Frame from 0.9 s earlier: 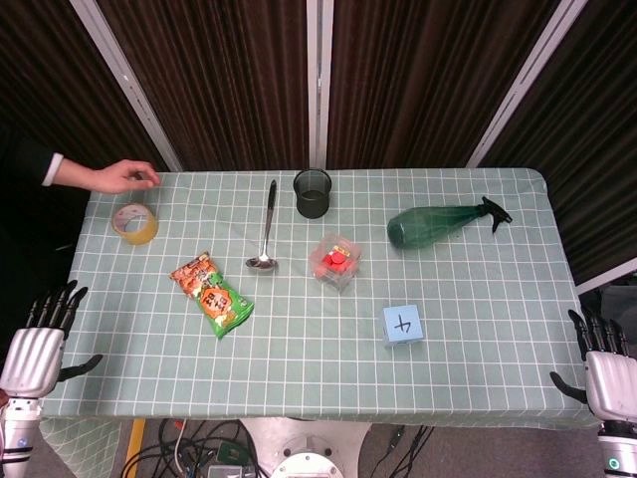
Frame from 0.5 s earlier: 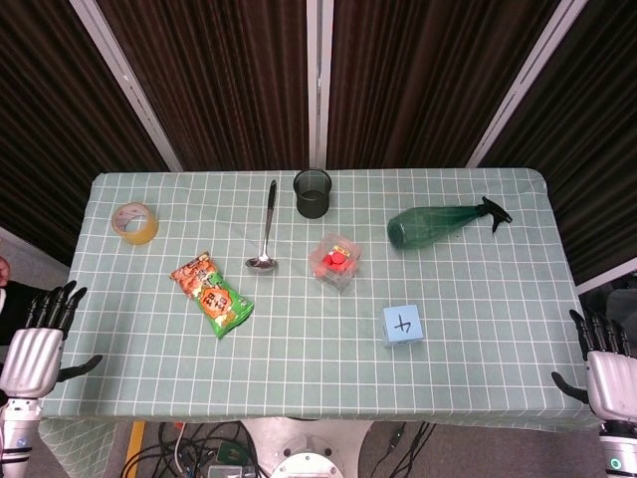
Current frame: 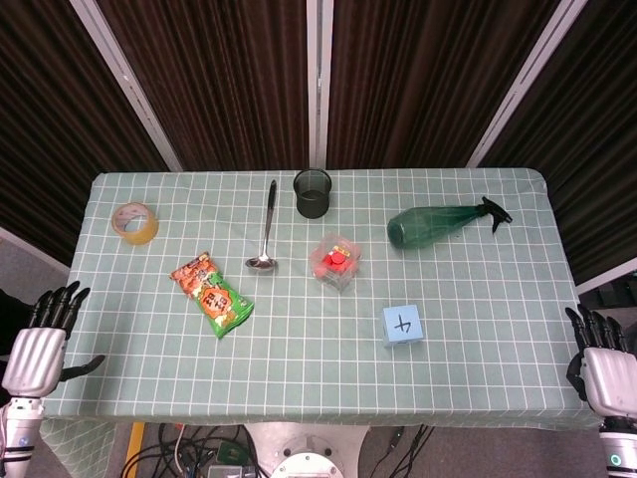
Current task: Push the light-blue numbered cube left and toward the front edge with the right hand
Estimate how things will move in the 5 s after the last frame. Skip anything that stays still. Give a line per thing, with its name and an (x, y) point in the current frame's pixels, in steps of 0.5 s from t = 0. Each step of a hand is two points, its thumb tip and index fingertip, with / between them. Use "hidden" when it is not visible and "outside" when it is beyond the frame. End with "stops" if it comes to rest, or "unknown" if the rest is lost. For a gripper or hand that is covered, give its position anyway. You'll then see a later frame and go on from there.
light-blue numbered cube: (402, 326) (402, 326) (402, 326) (402, 326) (402, 326) (398, 325) (388, 325) (380, 327) (374, 331) (372, 337) (374, 347)
left robot hand: (105, 356)/(90, 289) (107, 356)/(95, 288) (108, 356)/(96, 289) (105, 356)/(94, 289) (105, 356)/(94, 289) (104, 356)/(92, 288) (100, 356)/(87, 288) (95, 357)/(80, 289) (89, 358)/(72, 290) stops
right robot hand: (570, 370)/(566, 308) (548, 370)/(530, 309) (496, 364)/(466, 314) (468, 356)/(437, 313) (454, 349)/(426, 308) (442, 348)/(414, 307) (427, 343)/(396, 303) (413, 341)/(380, 304) (397, 344)/(362, 308) (387, 350)/(352, 322) (387, 358)/(354, 339)

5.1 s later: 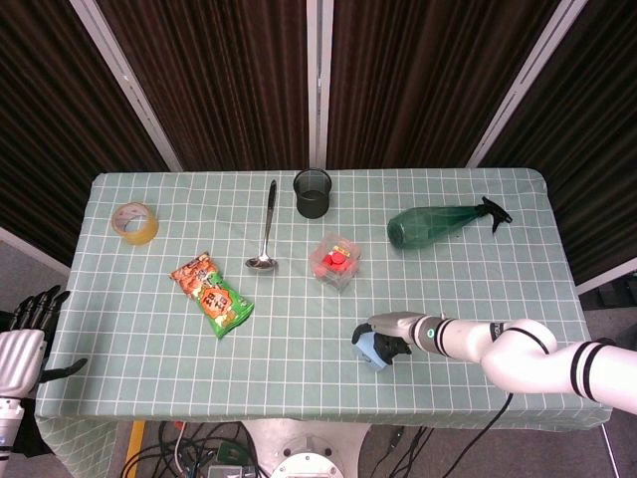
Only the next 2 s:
light-blue numbered cube: (374, 349) (379, 354) (385, 357) stops
right robot hand: (387, 360)/(354, 343) (390, 367)/(361, 358) (393, 372)/(368, 369) (400, 350)/(365, 326) (506, 328)/(476, 275)

